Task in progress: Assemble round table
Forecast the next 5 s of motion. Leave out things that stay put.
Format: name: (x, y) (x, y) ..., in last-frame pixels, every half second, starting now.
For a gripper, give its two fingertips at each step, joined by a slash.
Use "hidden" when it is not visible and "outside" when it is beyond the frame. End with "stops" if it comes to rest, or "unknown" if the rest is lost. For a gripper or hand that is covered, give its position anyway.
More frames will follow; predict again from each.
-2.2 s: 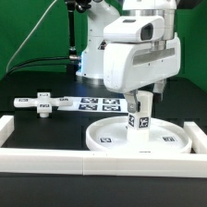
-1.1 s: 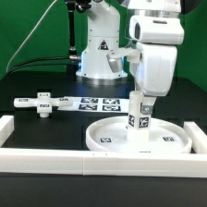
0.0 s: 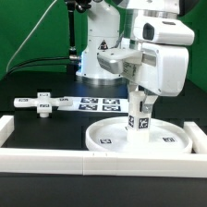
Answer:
gripper: (144, 111)/(134, 104) (135, 110)/(137, 105) (130, 109)/(142, 105) (129, 108)/(149, 106) (129, 107)/(151, 107) (131, 106)/(151, 108) (134, 105)/(149, 109) (131, 103)/(162, 108) (135, 101)/(168, 105) (124, 98)/(158, 98) (121, 100)/(152, 97)

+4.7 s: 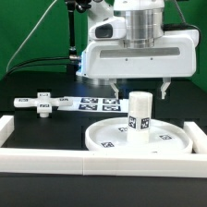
gripper: (123, 99)/(157, 98) (112, 98)/(139, 93) (95, 95)/(119, 88) (65, 95)/(86, 87) (55, 97)/(77, 89) (35, 95)/(57, 88) (32, 96)/(54, 90) (30, 99)/(52, 93) (32, 103)/(53, 95) (33, 104)/(54, 97) (33, 105)/(54, 97)

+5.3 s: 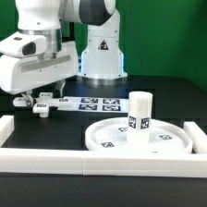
white cross-shaped table base: (43, 103) (44, 103) (45, 102) (51, 95) (79, 71) (93, 63) (105, 62) (118, 63) (131, 65) (141, 73) (141, 78)
gripper: (33, 106)/(54, 98) (33, 107)/(54, 99) (36, 107)/(52, 100) (39, 104)/(54, 98) (67, 78)/(84, 73) (89, 62)/(109, 58) (92, 60)/(112, 56) (115, 62)/(135, 57) (122, 69)/(141, 64) (131, 77)/(149, 72) (131, 82)/(149, 77)

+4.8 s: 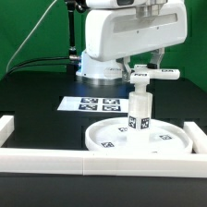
white cross-shaped table base: (141, 76) (141, 81) (140, 83) (139, 86) (139, 86) (140, 87) (141, 88) (142, 88) (143, 88) (141, 88) (139, 88)
gripper: (132, 80)/(150, 74) (131, 85)/(149, 79) (131, 90)/(149, 84) (129, 90)/(147, 84) (129, 90)/(147, 84) (127, 89)/(151, 86) (130, 89)/(154, 88) (134, 88)/(152, 90) (138, 87)/(147, 91) (141, 88)/(141, 92) (142, 87)/(137, 93)

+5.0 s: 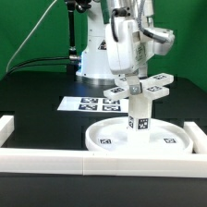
gripper: (142, 87)/(137, 93) (146, 75)/(142, 81) (146, 69)/(148, 71) (136, 72)/(159, 70) (130, 73)/(163, 69) (130, 75)/(168, 68) (130, 75)/(163, 68) (134, 74)/(157, 69) (138, 76)/(150, 71) (140, 82)/(146, 77) (137, 87)/(144, 81)

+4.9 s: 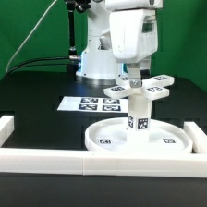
gripper: (137, 86)/(144, 80) (136, 91)/(144, 84) (136, 90)/(143, 85) (132, 90)/(146, 85) (128, 89)/(151, 87) (128, 88)/(152, 88) (131, 88)/(151, 88) (136, 87)/(147, 89) (142, 86)/(140, 90) (144, 86)/(138, 91) (149, 73)/(144, 77)

